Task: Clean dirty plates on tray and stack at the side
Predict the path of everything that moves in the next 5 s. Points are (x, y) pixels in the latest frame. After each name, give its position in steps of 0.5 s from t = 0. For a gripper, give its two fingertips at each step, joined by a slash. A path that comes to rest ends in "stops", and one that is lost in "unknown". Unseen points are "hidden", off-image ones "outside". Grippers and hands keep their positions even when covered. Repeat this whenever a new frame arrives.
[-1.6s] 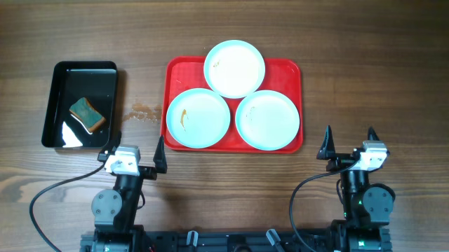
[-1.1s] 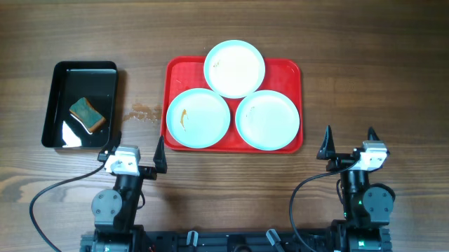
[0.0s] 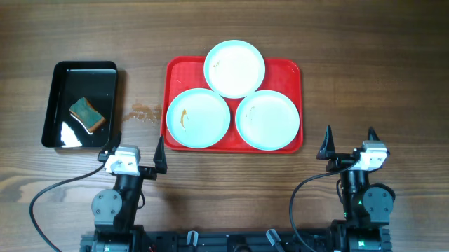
robot's left gripper: (121, 132)/(159, 136) (121, 132)/(159, 136) (121, 132)/(159, 136) (121, 132)/(159, 136) (121, 132)/(159, 136) (121, 132)/(159, 136) (121, 132)/(159, 136) (121, 132)/(159, 136) (121, 132)/(159, 136) (142, 129)/(178, 143) (154, 128)/(187, 153)

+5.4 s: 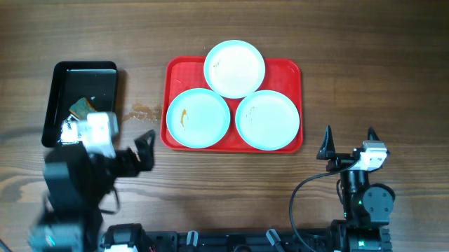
robot's left gripper: (109, 133)/(149, 132) (72, 101)/(103, 78) (64, 128)/(84, 100) (81, 132)/(96, 112) (94, 114)/(95, 113) (76, 123)/(96, 99) (83, 109)/(83, 109) (74, 128)/(94, 105) (79, 130)/(95, 111) (87, 133)/(99, 119) (88, 129)/(100, 114)

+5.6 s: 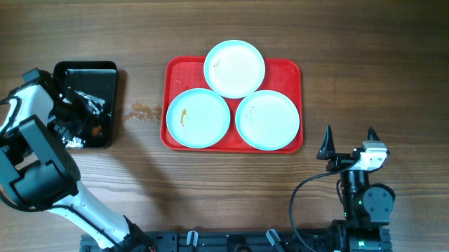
green and orange sponge: (85, 122) (84, 119) (83, 116) (82, 115) (81, 117) (81, 119) (82, 114) (80, 98) (71, 73) (68, 60) (93, 92)
robot's left gripper: (96, 131)/(99, 127) (87, 124)/(99, 108) (78, 125)/(99, 105) (81, 120)/(89, 112) (86, 119)/(86, 119) (73, 128)/(96, 107) (85, 118)/(85, 118) (82, 96)/(82, 96) (77, 95)/(77, 95) (69, 59)/(69, 59) (94, 91)/(95, 90)

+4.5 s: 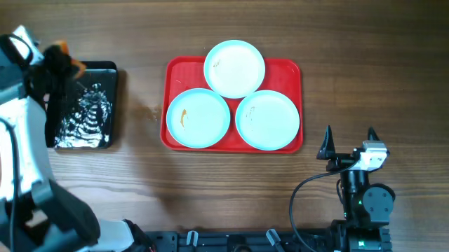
green and orange sponge: (68, 60) (93, 92) (68, 84) (67, 86) (52, 71) (56, 68) (62, 88) (67, 92) (70, 91) (69, 87) (65, 82)
robot's left gripper: (69, 59)/(69, 59) (94, 91)/(95, 90) (65, 82)/(65, 81) (64, 70)/(64, 70) (81, 96)/(81, 96) (59, 62)/(58, 62) (74, 97)/(74, 97) (62, 75)/(62, 75) (77, 87)/(77, 87) (73, 83)/(73, 83) (71, 80)/(71, 80)

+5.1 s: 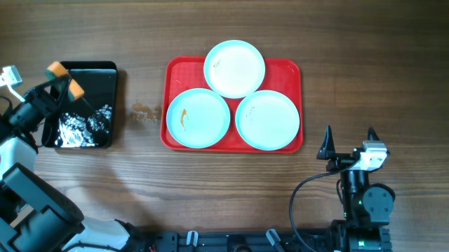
green and orange sponge: (65, 81) (58, 78) (58, 82) (59, 86) (60, 90) stops
robot's left gripper: (70, 78)/(70, 78) (62, 76)/(62, 76) (63, 85)/(63, 85) (63, 86)/(63, 86) stops

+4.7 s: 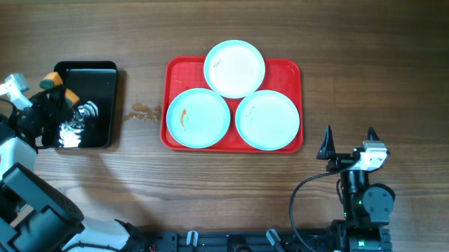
green and orange sponge: (60, 90) (60, 90) (60, 90) (60, 90) (60, 89) (52, 74) (63, 86) (60, 79) (53, 66) (29, 47) (47, 54)
robot's left gripper: (64, 88)/(64, 88) (64, 88)/(64, 88) (64, 88)/(64, 88) (64, 88)/(64, 88) (58, 78)/(58, 77) (60, 75)/(60, 75) (72, 96)/(72, 95) (52, 68)/(52, 68) (57, 63)/(57, 63) (56, 80)/(56, 80) (69, 64)/(69, 64)

